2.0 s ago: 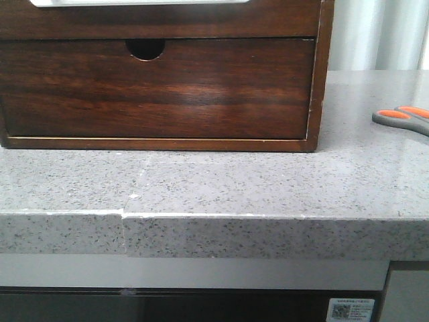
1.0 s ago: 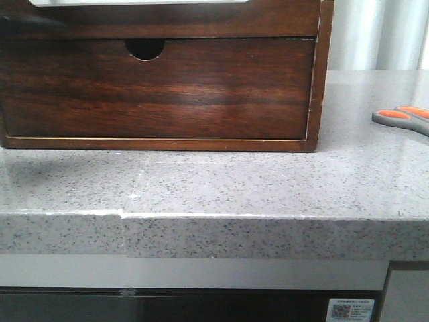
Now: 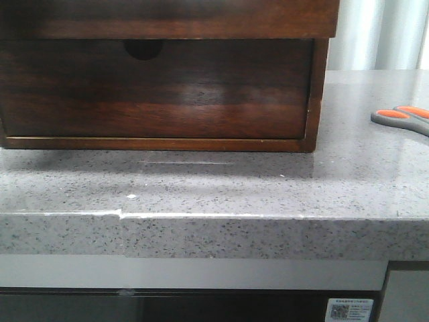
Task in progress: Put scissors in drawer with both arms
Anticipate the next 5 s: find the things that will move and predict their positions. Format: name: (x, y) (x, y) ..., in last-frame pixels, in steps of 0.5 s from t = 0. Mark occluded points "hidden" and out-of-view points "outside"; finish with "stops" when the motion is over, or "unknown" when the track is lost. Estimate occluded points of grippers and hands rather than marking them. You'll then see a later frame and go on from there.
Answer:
wooden drawer with white handle: (165, 17) (167, 21) (170, 25) (172, 27) stops

